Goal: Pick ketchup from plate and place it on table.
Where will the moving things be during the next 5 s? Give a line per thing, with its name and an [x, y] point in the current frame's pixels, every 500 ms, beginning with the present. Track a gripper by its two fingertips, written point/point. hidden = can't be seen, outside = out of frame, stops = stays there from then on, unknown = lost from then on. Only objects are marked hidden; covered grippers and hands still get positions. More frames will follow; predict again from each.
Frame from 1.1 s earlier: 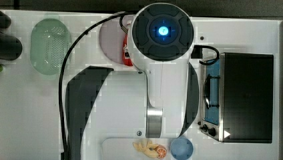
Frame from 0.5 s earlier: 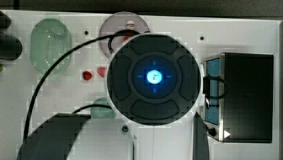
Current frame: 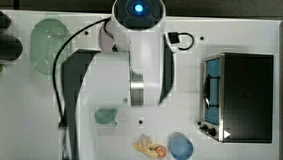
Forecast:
red ketchup bottle: hidden hidden hidden [128, 45] [124, 42] [125, 38] [133, 36] [158, 46] [156, 66] [154, 82] hidden
gripper: [150, 73]/[127, 59] [145, 71]/[125, 65] [144, 57]/[125, 55] [141, 54]/[123, 53] [135, 53]/[123, 52] [137, 50]/[124, 49] [149, 48]/[133, 45] [170, 69]/[151, 63] [168, 96]/[154, 90] [160, 97]/[147, 92] [160, 97]/[142, 91]

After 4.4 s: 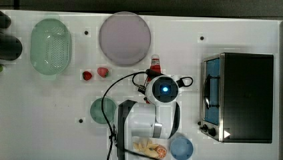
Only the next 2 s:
gripper: [161, 98]/[148, 93] [159, 98]/[141, 92] [162, 93]/[143, 82] [160, 86]/[139, 69] [165, 89]/[140, 68]

